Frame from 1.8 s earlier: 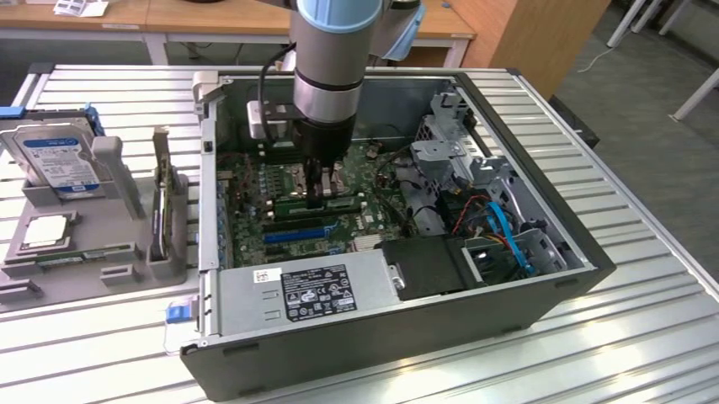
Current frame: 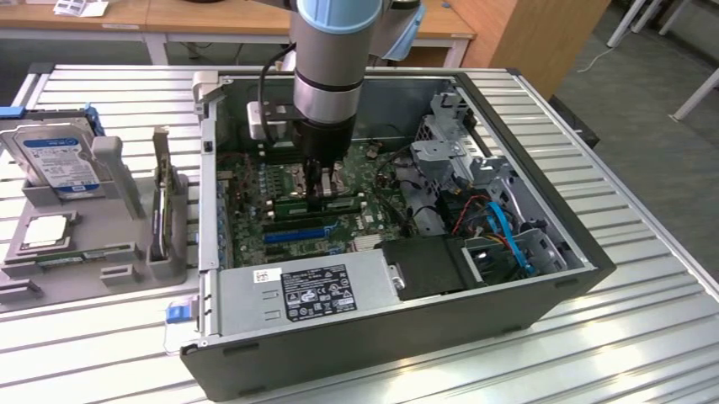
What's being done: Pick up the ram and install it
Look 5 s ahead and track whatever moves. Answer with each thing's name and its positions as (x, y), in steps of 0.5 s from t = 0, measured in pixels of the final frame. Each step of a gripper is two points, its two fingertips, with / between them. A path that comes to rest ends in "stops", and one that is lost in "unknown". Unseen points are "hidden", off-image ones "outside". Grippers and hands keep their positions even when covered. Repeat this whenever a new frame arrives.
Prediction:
gripper: (312, 202)/(313, 208) (312, 199)/(313, 207) (312, 191)/(314, 198) (313, 191)/(314, 198) (314, 194)/(314, 194) (326, 190)/(327, 190) (330, 181)/(330, 181) stops

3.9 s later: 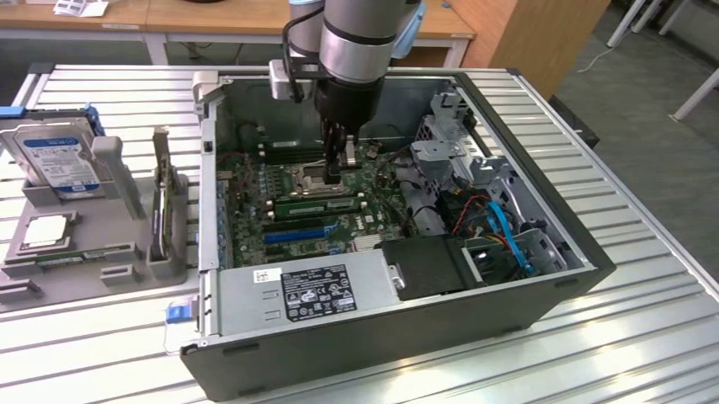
gripper: (331, 180)/(331, 181) (331, 180)/(331, 181) (331, 180)/(331, 181) (331, 180)/(331, 181) (333, 180)/(333, 180) (345, 179)/(346, 179) (354, 179)/(354, 179) (354, 184)/(354, 184) (353, 188)/(354, 188) (353, 192)/(353, 192) (356, 195)/(356, 196)

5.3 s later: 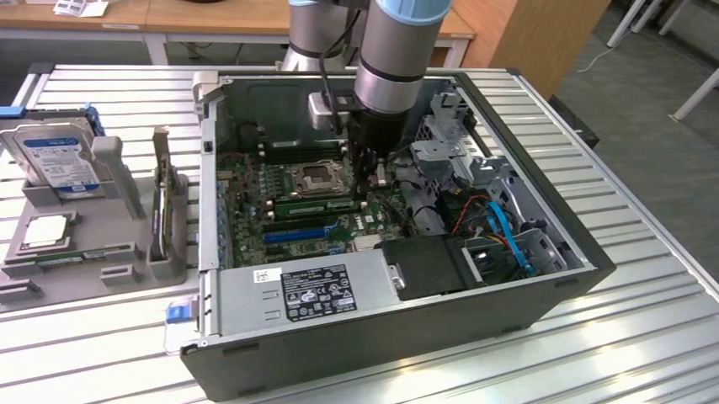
gripper: (357, 196)/(357, 197) (356, 194)/(356, 195) (355, 197)/(355, 197) (355, 198)/(355, 198) (355, 194)/(355, 194) (352, 192)/(352, 193) (338, 196)/(339, 196) (324, 199)/(324, 199) (312, 200)/(312, 201) (299, 195)/(299, 195) (284, 196)/(284, 197)

